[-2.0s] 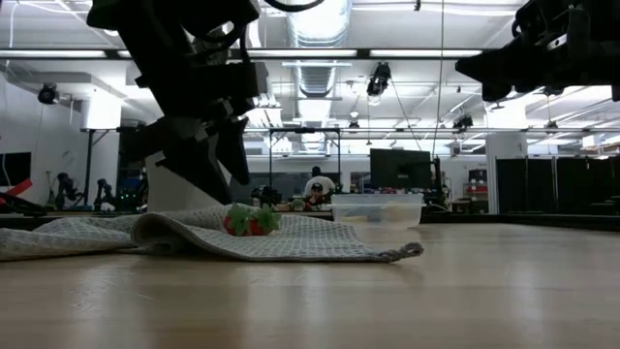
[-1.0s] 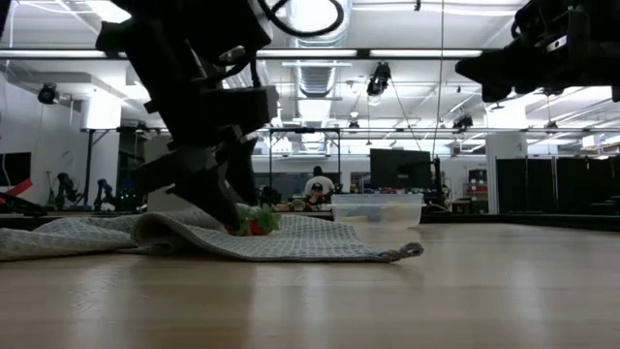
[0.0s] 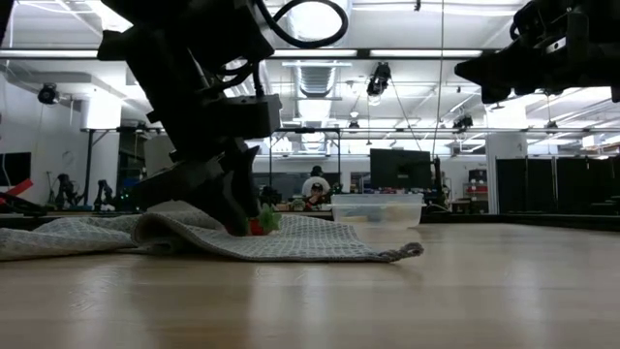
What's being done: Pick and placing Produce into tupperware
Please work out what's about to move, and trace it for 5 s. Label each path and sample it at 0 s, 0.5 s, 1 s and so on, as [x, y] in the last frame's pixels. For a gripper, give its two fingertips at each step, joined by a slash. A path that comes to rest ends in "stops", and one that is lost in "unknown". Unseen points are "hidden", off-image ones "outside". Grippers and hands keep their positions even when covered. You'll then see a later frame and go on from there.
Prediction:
red strawberry: hidden [224, 218] [236, 191] [281, 152] [335, 111] [370, 69] [388, 29] [387, 29] [387, 33] [387, 37] [387, 39]
robot's left gripper: [255, 204]/[245, 218] [251, 210]/[250, 211] [253, 193]/[253, 193] [301, 132]/[301, 132] [343, 93]/[343, 93] [368, 47]/[368, 47] [380, 5]/[380, 5] [380, 5]/[380, 5] [378, 11]/[378, 11] stops
robot's right gripper: [453, 71]/[453, 71] [453, 71]/[453, 71] [453, 71]/[453, 71] [453, 71]/[453, 71] [453, 71]/[453, 71] [453, 63]/[442, 75] [433, 42]/[421, 61] [383, 46]/[372, 68] [376, 41]/[364, 64] [372, 38]/[360, 61] [372, 38]/[361, 60]

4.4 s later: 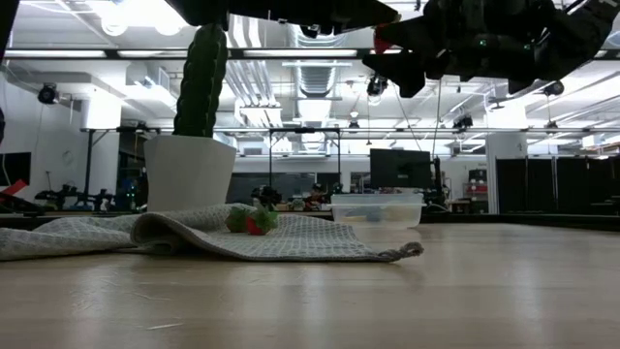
red strawberry: [387, 37] [387, 39] [387, 40] [387, 41] [387, 41] [386, 45] [383, 67] [389, 110] [390, 157] [378, 184] [375, 192]
robot's left gripper: [379, 11]/[379, 11] [379, 13]/[379, 13] [379, 13]/[379, 13] [379, 12]/[379, 12] [380, 11]/[381, 11] [376, 2]/outside outside outside outside outside outside
robot's right gripper: [372, 38]/[361, 61] [372, 39]/[361, 61] [369, 43]/[363, 56] [370, 41]/[366, 50] [372, 41]/[367, 50] [371, 46]/[367, 55] [371, 53]/[367, 61] [373, 114]/[374, 117] [379, 151]/[382, 153] [367, 194]/[371, 194] [362, 190]/[369, 191]

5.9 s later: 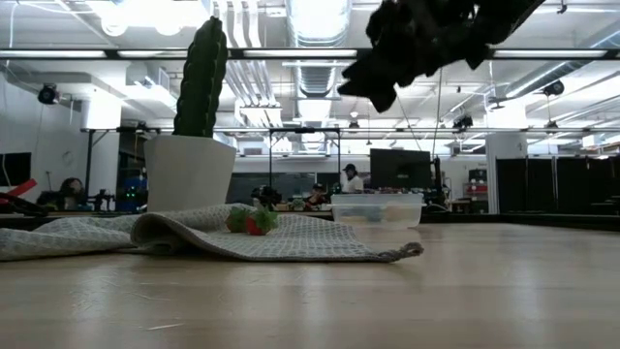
red strawberry: [261, 223] [261, 223] [261, 223] [261, 223] [261, 223] [261, 223] [257, 223] [247, 222] stops
robot's right gripper: [341, 81]/[337, 94] [336, 88]/[335, 97] [326, 114]/[327, 122] [274, 156]/[277, 163] [266, 203]/[270, 207] [272, 212]/[277, 215] [263, 206]/[269, 211] [254, 225]/[261, 229] [252, 220]/[259, 223] [260, 225]/[263, 226] [266, 230]/[266, 230]

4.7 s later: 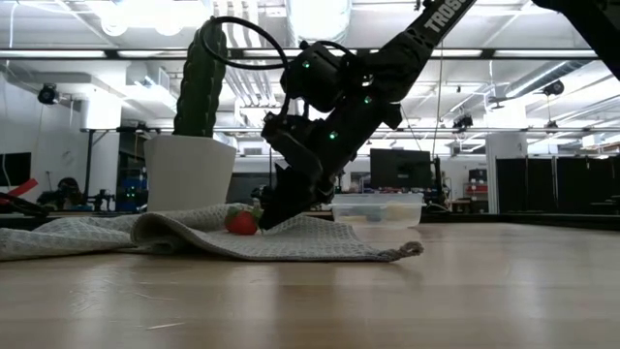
red strawberry: [244, 222] [246, 222] [256, 195] [297, 173] [349, 170] [359, 183] [358, 190] [351, 210] [348, 216] stops
robot's right gripper: [262, 226]/[263, 226] [267, 230]/[267, 230] [269, 197]/[269, 197] [307, 183]/[307, 183] [360, 163]/[360, 163] [366, 193]/[366, 193] [366, 193]/[366, 193] [364, 193]/[366, 193] [323, 158]/[324, 161] [292, 132]/[289, 137] [282, 141]/[279, 147]

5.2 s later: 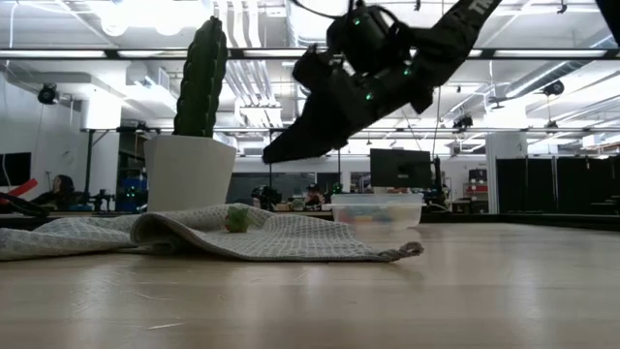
red strawberry: [236, 220] [236, 220] [236, 220] [236, 220] [236, 220] [236, 220] [236, 220] [236, 220] [236, 220] [233, 218] [239, 193]
robot's right gripper: [266, 154]/[264, 158] [232, 198]/[237, 197] [236, 209]/[241, 207] [242, 215]/[249, 213] [244, 219]/[251, 218] [243, 213]/[248, 212] [240, 210]/[245, 210] [240, 210]/[243, 209] [244, 212]/[244, 212] [247, 209]/[247, 209] [245, 180]/[245, 180]

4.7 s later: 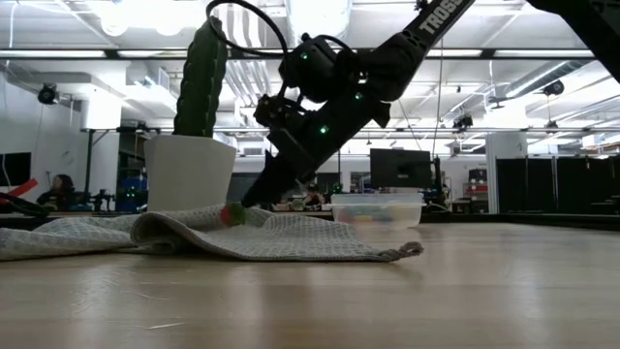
red strawberry: [232, 215] [243, 178] [319, 153] [362, 176] [387, 194] [387, 205] [387, 212] stops
robot's right gripper: [245, 205]/[245, 205] [253, 169]/[253, 169] [323, 147]/[323, 147] [387, 168]/[387, 168] [394, 181]/[394, 181] [386, 177]/[387, 175] outside outside outside outside/[508, 1] [486, 47]/[481, 52]

